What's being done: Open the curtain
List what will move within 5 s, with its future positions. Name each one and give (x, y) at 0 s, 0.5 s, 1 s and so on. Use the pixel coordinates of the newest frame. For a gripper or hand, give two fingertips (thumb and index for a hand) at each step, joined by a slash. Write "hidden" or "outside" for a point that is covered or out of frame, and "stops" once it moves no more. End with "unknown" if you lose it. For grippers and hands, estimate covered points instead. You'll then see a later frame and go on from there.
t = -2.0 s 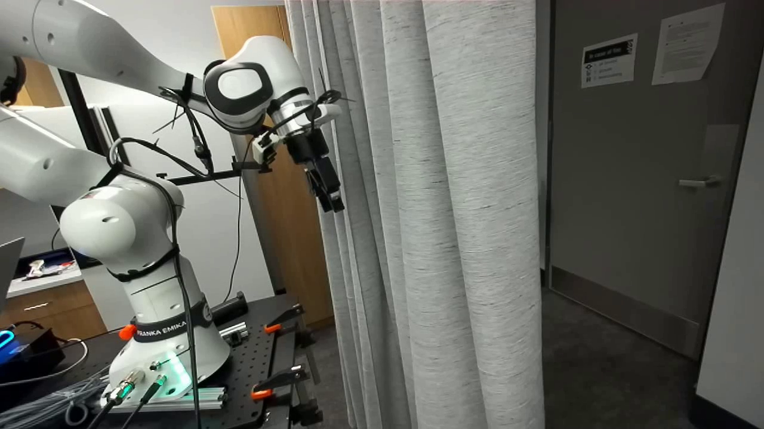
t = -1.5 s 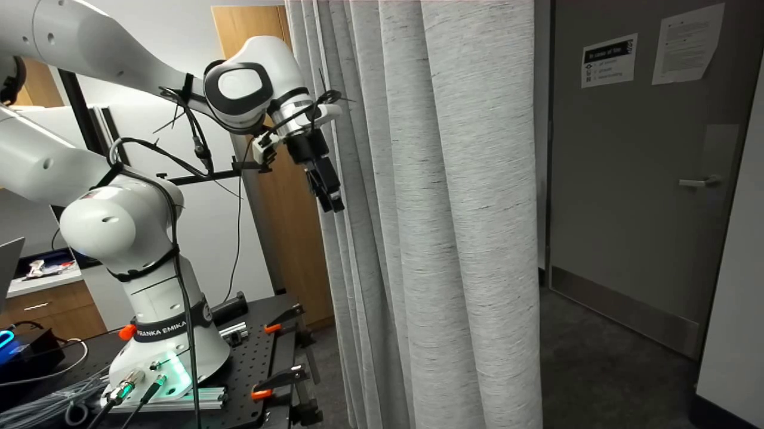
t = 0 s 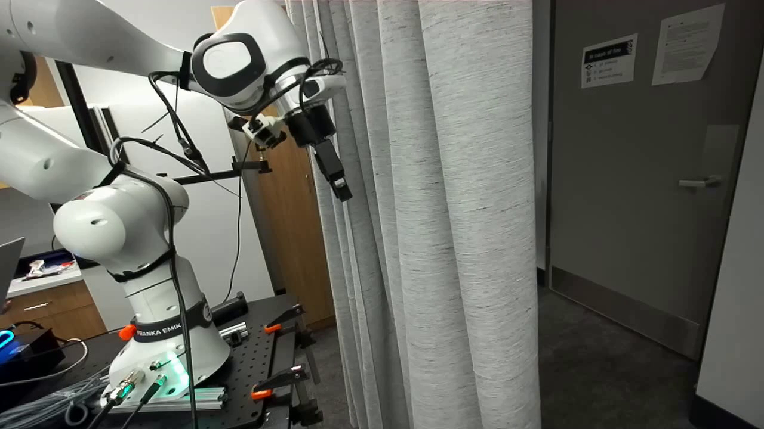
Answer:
gripper: (347, 198)/(342, 196) (336, 192)/(342, 189) (337, 195)/(342, 192) (348, 199)/(351, 195) (420, 152)/(407, 161) (459, 98)/(435, 118) outside/(445, 38) outside outside outside outside

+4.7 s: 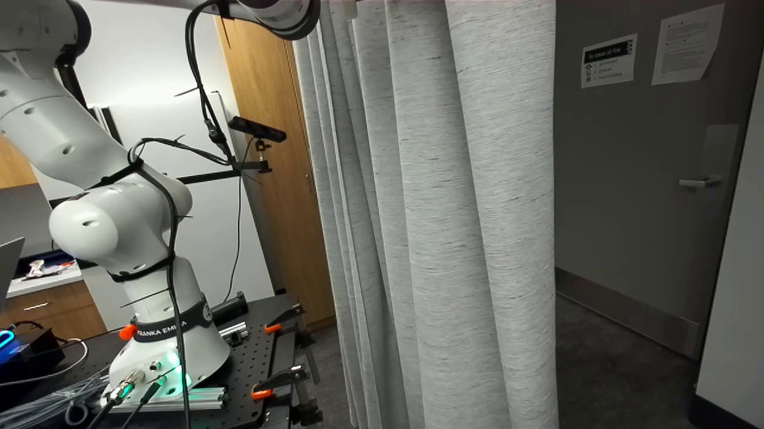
light grey curtain: (436, 210) (425, 212) (404, 215) (388, 215) (375, 214) (368, 215) (362, 216) stops
human hand: outside outside (2, 166)/(10, 161) (7, 172)/(21, 164) (11, 181)/(21, 173) (6, 185)/(13, 179) (15, 177)/(28, 169) (8, 179)/(21, 170) (2, 179)/(16, 171) (2, 179)/(16, 171) (1, 197)/(6, 191)
gripper: outside outside (409, 7)/(409, 8) (384, 29)/(383, 29) (374, 34)/(374, 34) (354, 44)/(354, 44) stops

